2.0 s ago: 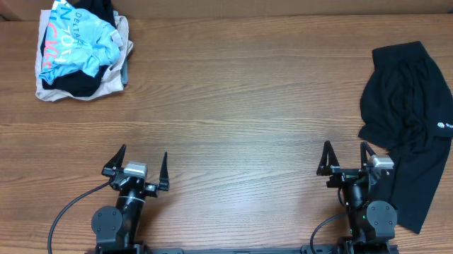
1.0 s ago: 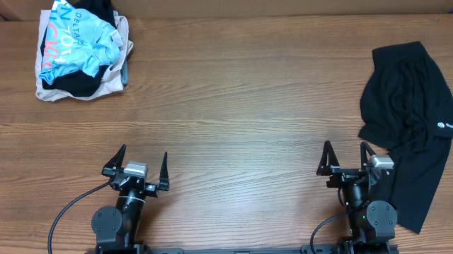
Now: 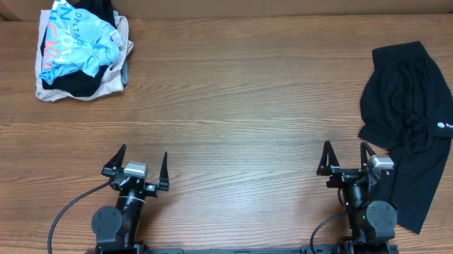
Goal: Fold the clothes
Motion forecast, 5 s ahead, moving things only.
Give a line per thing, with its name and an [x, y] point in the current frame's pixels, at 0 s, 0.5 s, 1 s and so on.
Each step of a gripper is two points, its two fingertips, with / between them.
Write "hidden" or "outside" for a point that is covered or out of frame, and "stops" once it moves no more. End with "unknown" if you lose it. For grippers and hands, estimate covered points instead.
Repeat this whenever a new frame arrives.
robot's left gripper: [126, 146]/[165, 153] [126, 146]/[165, 153] [126, 146]/[165, 153] [126, 146]/[165, 153] [126, 145]/[165, 152] [114, 133]/[157, 140] [113, 100]/[155, 106] [119, 93]/[157, 97] [119, 91]/[157, 94] [122, 92]/[159, 95] [127, 101]/[162, 102]
robot's right gripper: [326, 143]/[361, 144] [326, 143]/[361, 144] [326, 143]/[361, 144] [326, 143]/[361, 144] [328, 142]/[363, 142] [339, 141]/[379, 140] [339, 131]/[380, 132] [331, 95]/[371, 98] [369, 85]/[403, 101] [381, 104]/[406, 123] [369, 118]/[391, 135]

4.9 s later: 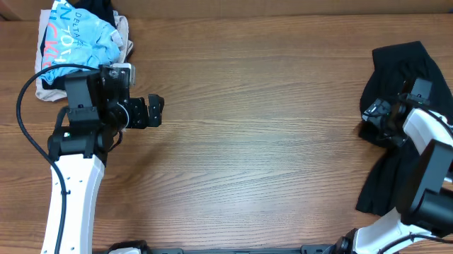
black T-shirt: [406, 127] [406, 127] [385, 121] [339, 126] [277, 138] [277, 138] [277, 138] [281, 135] [284, 132] stops
robot's left gripper: [126, 100]/[162, 101] [128, 102]/[163, 103] [124, 90]/[159, 90] [97, 91]/[135, 86] [105, 96]/[141, 93] [173, 125]/[196, 132] [195, 147]/[197, 148] [196, 151]/[196, 151] [194, 150]/[194, 150] [186, 133]/[186, 133] [177, 139]/[184, 139]
robot's right gripper: [369, 116]/[392, 133] [375, 127]/[381, 132] [335, 124]/[335, 124] [228, 123]/[230, 123] [232, 107]/[256, 108] [298, 96]/[321, 105] [299, 111]/[316, 118] [304, 101]/[305, 102] [342, 33]/[353, 40] [341, 54]/[371, 72] [352, 143]/[386, 171]

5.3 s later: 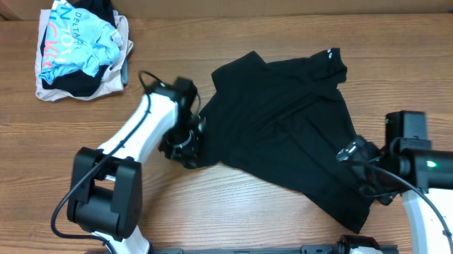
black T-shirt: [285, 131] [285, 131] [285, 131] [285, 131] [278, 129] [265, 126] [248, 127] [242, 128] [253, 124] [270, 118] [288, 113]
robot's left gripper: [187, 164]/[198, 166] [189, 165]/[211, 170] [183, 157]/[203, 162] [181, 160]/[202, 166] [197, 164]/[197, 164] [179, 102]/[179, 102] [158, 87]/[158, 87] [158, 85]/[158, 85] [158, 84]/[158, 84] [169, 84]/[169, 84] [206, 94]/[206, 94]
robot's right gripper: [339, 159]/[369, 187] [332, 158]/[359, 185] [332, 155]/[359, 181] [332, 153]/[360, 179] [333, 152]/[360, 177] [329, 160]/[356, 184] [303, 160]/[328, 175] [287, 166]/[302, 172] [301, 173]/[301, 173] [376, 109]/[376, 109] [375, 89]/[399, 114]

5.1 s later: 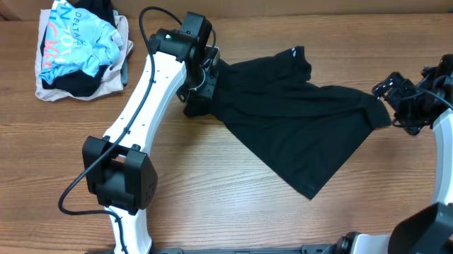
black T-shirt: [292, 111] [292, 111] [292, 111] [292, 111] [292, 111] [294, 99] [297, 79] [295, 54] [292, 29] [286, 17] [265, 59]
robot's left gripper: [205, 94]/[206, 94] [199, 98]/[199, 98] [199, 97]/[199, 97] [200, 94]/[200, 94] [199, 94]/[199, 94] [185, 80]/[185, 80] [138, 12]/[138, 12] outside outside outside [164, 48]/[164, 48]
robot's right gripper: [372, 91]/[397, 117] [331, 117]/[360, 140] [293, 164]/[322, 181] [292, 183]/[316, 200] [299, 183]/[312, 192] [315, 176]/[315, 176] [427, 88]/[427, 88] outside [450, 18]/[450, 19] [439, 1]/[439, 1] [375, 92]/[375, 92]

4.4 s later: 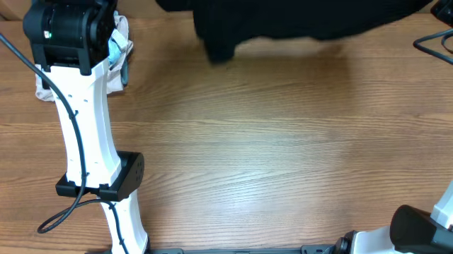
black T-shirt: [290, 8] [269, 51] [263, 74] [267, 85] [272, 96] [273, 100] stops
robot's left gripper: outside [159, 38]/[159, 38] [166, 95]/[167, 95] [173, 131]/[173, 131] [182, 88]/[183, 88] [189, 81]/[193, 81] [178, 78]/[209, 81] [178, 23]/[214, 32] [185, 53]/[218, 62] [186, 82]/[216, 90] [190, 89]/[219, 98]
robot's right gripper: outside [382, 79]/[382, 79] [362, 137]/[363, 137] [363, 166]/[363, 166] [364, 150]/[364, 150] [361, 141]/[361, 141] [354, 125]/[372, 140] [363, 88]/[386, 107] [334, 96]/[360, 113] [313, 131]/[337, 146] [302, 133]/[326, 147]

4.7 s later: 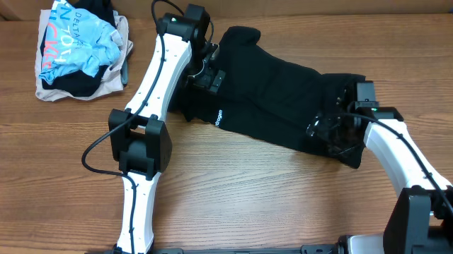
black T-shirt: [273, 100] [273, 100] [273, 100] [270, 102] [262, 105] [260, 105] [260, 105] [260, 119] [259, 126] [258, 130] [258, 130]
robot's left gripper: [189, 84]/[218, 92] [191, 91]/[220, 99] [194, 87]/[221, 95] [188, 107]/[213, 115] [179, 121]/[203, 128] [178, 118]/[204, 126] [178, 116]/[204, 124] [171, 127]/[198, 133] [166, 131]/[194, 138] [167, 92]/[200, 99] [178, 28]/[215, 39]
robot's right gripper: [306, 131]/[330, 145] [301, 136]/[326, 150] [304, 136]/[327, 149] [305, 142]/[328, 155] [305, 169]/[329, 183] [308, 131]/[334, 142] [314, 138]/[340, 146] [313, 158]/[339, 172] [309, 168]/[333, 184] [312, 147]/[338, 165] [326, 105]/[357, 123]

